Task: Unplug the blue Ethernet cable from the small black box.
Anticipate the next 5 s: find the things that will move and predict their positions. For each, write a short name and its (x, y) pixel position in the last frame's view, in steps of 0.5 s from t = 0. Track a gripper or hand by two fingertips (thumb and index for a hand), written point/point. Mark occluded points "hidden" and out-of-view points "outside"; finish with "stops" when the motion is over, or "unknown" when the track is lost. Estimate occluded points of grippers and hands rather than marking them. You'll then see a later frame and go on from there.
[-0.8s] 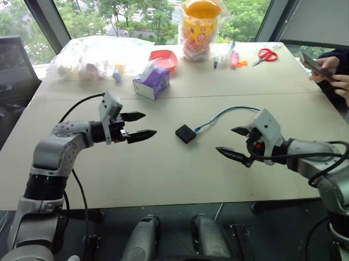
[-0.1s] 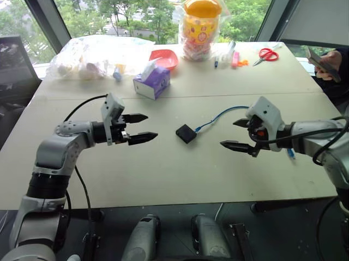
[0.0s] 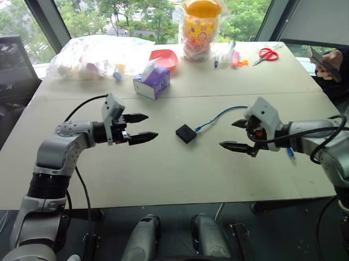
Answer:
small black box: (186, 134) (183, 133) (180, 133) (176, 121) (168, 119) (170, 118) (166, 118) (163, 118) (165, 119) (165, 123) (165, 126)
blue Ethernet cable: (246, 117) (243, 116) (239, 115) (237, 116) (240, 123) (243, 124) (239, 126) (236, 128) (238, 128) (238, 130) (238, 131)
smartphone: (324, 64) (320, 61) (313, 60) (315, 62) (318, 64) (318, 65) stops
left gripper: (149, 117)/(159, 134) (151, 117)/(161, 135) (144, 118)/(156, 137) (147, 115)/(159, 131) (162, 113)/(169, 125) (171, 114)/(174, 122) (168, 114)/(170, 121) (165, 113)/(167, 121) (167, 114)/(168, 122) (167, 118)/(168, 126) (166, 122)/(168, 130)
right gripper: (231, 125)/(219, 144) (209, 112)/(204, 130) (193, 124)/(193, 137) (187, 121)/(188, 126) (181, 120)/(182, 124) (183, 119)/(184, 124) (181, 118)/(178, 130) (179, 118)/(174, 133) (177, 121)/(173, 131) (178, 125)/(174, 133) (178, 129)/(174, 135)
human hand on the left: (320, 58)/(316, 70) (317, 55)/(312, 65) (311, 55)/(306, 64) (312, 55)/(307, 65) (316, 58)/(310, 67) (316, 58)/(311, 68) (317, 58)/(311, 69) (317, 59)/(310, 68) (314, 59)/(306, 66) stops

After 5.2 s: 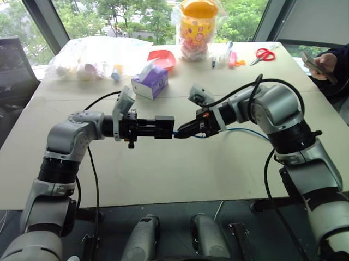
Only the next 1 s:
small black box: (164, 127) (156, 133) (172, 127)
blue Ethernet cable: (237, 132) (259, 134) (267, 121)
left gripper: (165, 122)/(167, 132) (159, 128)/(158, 136) (174, 124)/(177, 131)
right gripper: (177, 130)/(174, 136) (203, 138)/(200, 144) (201, 115)/(202, 117)

